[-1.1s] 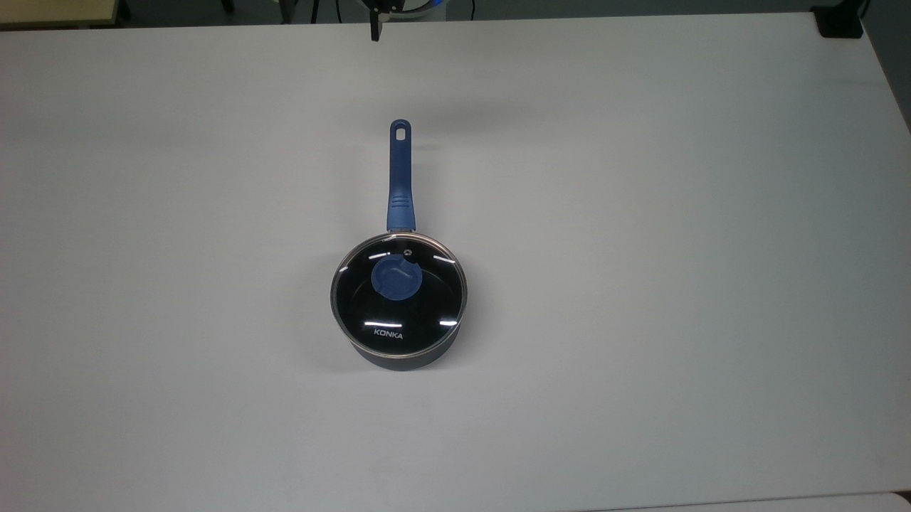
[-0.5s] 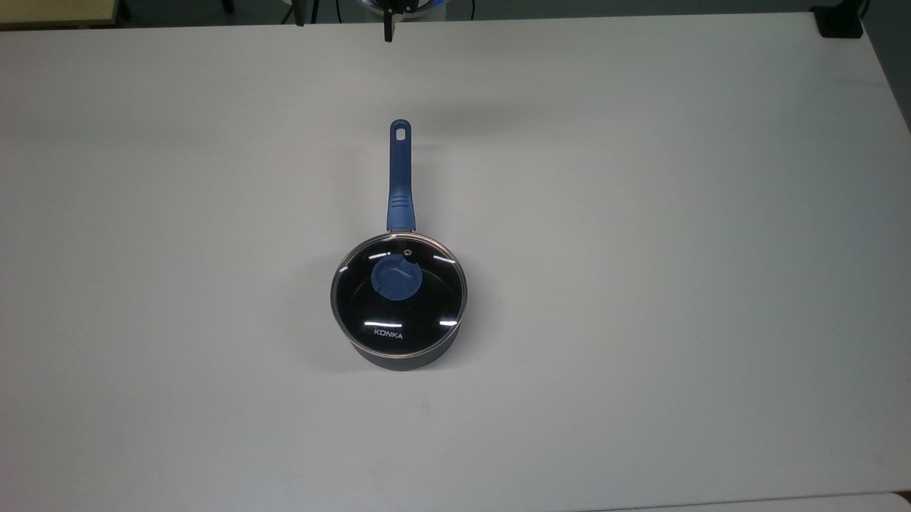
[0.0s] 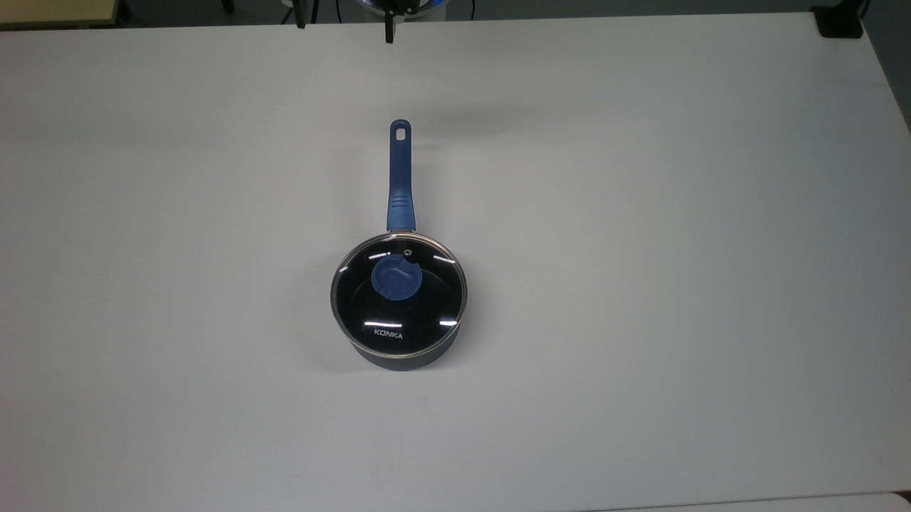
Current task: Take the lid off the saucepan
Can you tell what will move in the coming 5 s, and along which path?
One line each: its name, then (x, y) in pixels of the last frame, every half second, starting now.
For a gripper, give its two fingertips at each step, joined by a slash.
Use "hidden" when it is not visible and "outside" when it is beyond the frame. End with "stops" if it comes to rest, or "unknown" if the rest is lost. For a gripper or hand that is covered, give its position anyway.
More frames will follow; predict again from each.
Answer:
glass lid with blue knob: (399, 293) (399, 293) (399, 293) (399, 293) (399, 293) (397, 293) (382, 276) (345, 197) (293, 96) (272, 117) (272, 154)
gripper: (307, 29)/(386, 40) (306, 88)/(386, 94) (349, 189)/(418, 210) (370, 245)/(430, 277) (375, 267)/(433, 301) (383, 280)/(423, 303) (380, 279)/(417, 301) (340, 183)/(379, 204) (280, 76)/(322, 80) (264, 123)/(302, 123) (254, 146)/(294, 147)

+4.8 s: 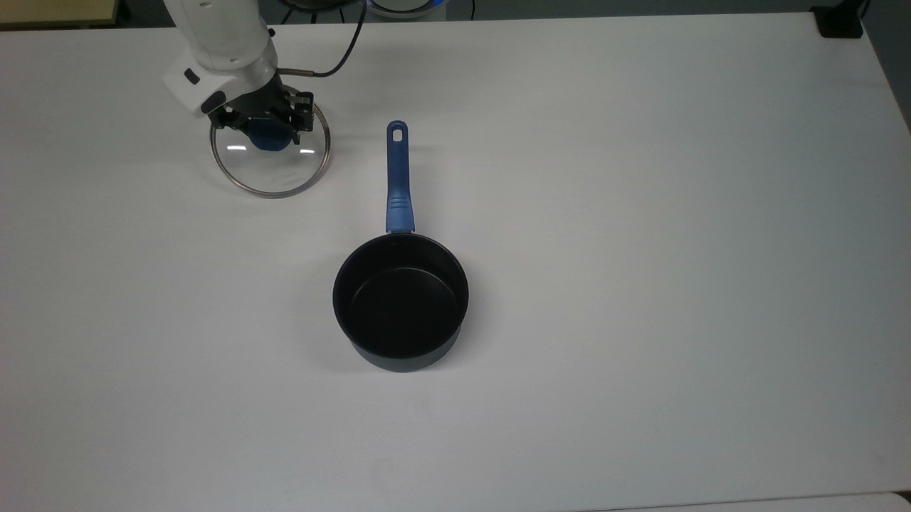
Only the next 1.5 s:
glass lid with blue knob: (270, 145) (275, 168) stops
gripper: (261, 147)/(298, 148) (235, 135)/(293, 137) (238, 93)/(306, 101) (289, 30)/(367, 37)

